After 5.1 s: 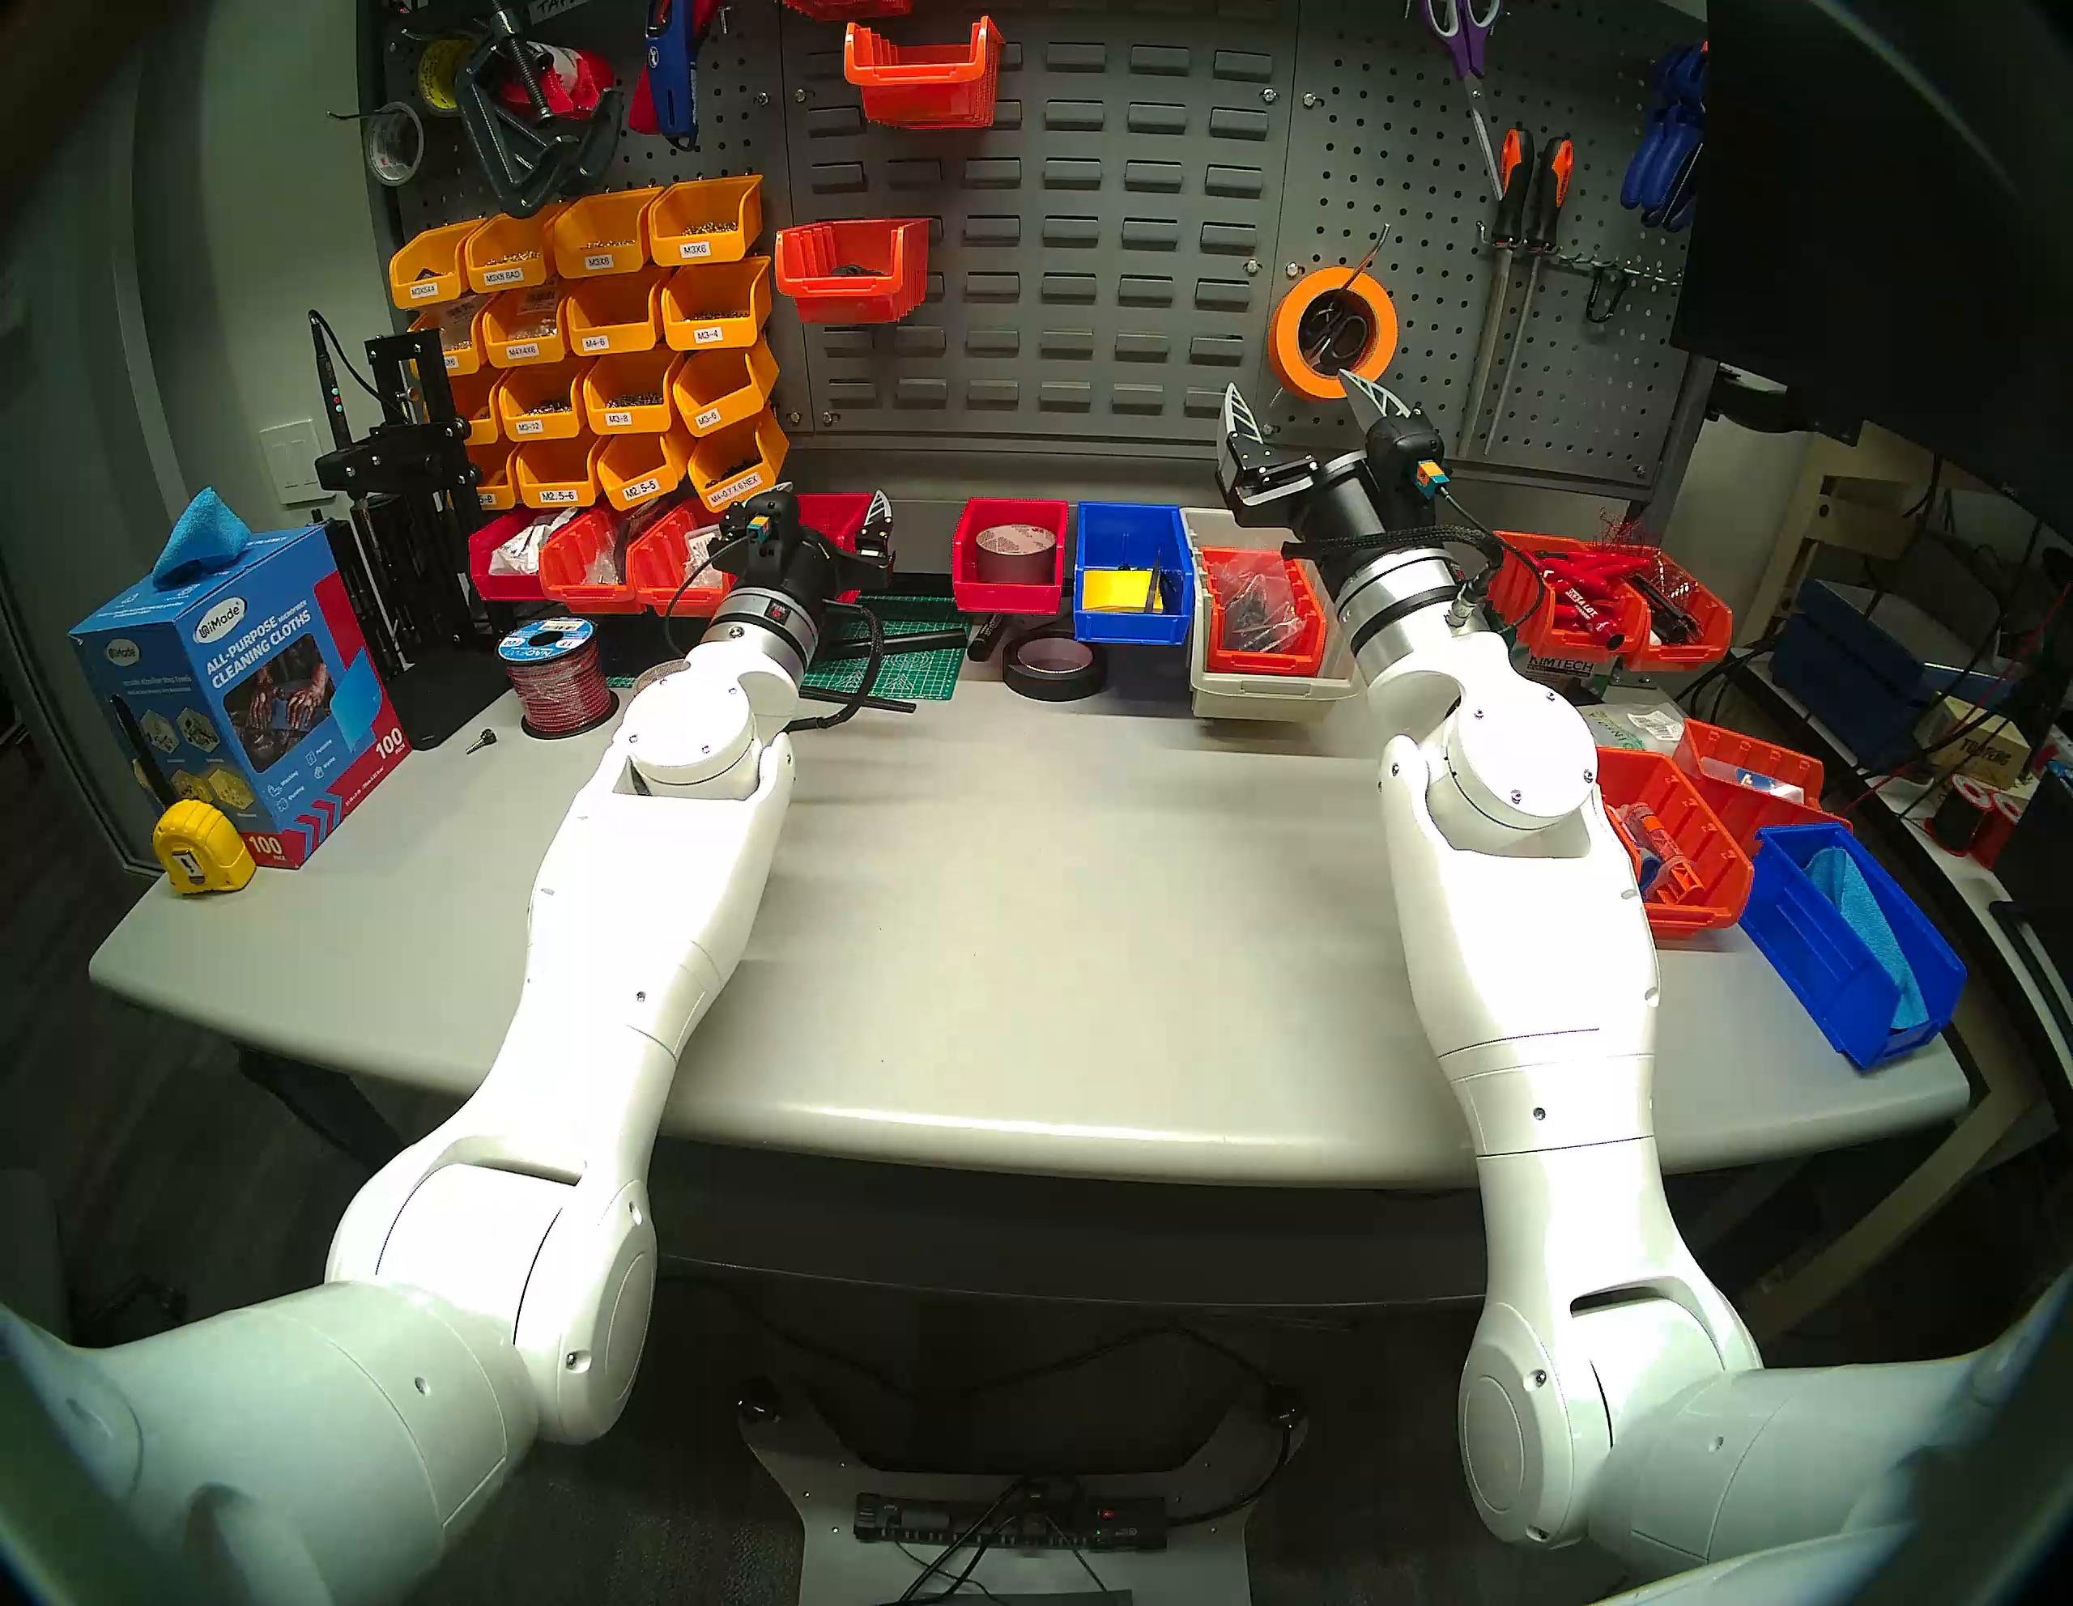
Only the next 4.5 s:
robot's left gripper: (778, 508)/(866, 519) (733, 476)/(829, 490) (679, 435)/(784, 451) (634, 447)/(742, 466) (622, 486)/(732, 505) (598, 531)/(713, 547) (593, 563)/(708, 575) stops
robot's right gripper: (1363, 415)/(1258, 428) (1362, 415)/(1258, 428) (1362, 415)/(1258, 429) (1362, 415)/(1258, 429) (1363, 414)/(1258, 428) (1352, 418)/(1249, 431) (1326, 405)/(1219, 420) (1337, 424)/(1229, 440) (1418, 470)/(1309, 482) (1475, 532)/(1361, 539)

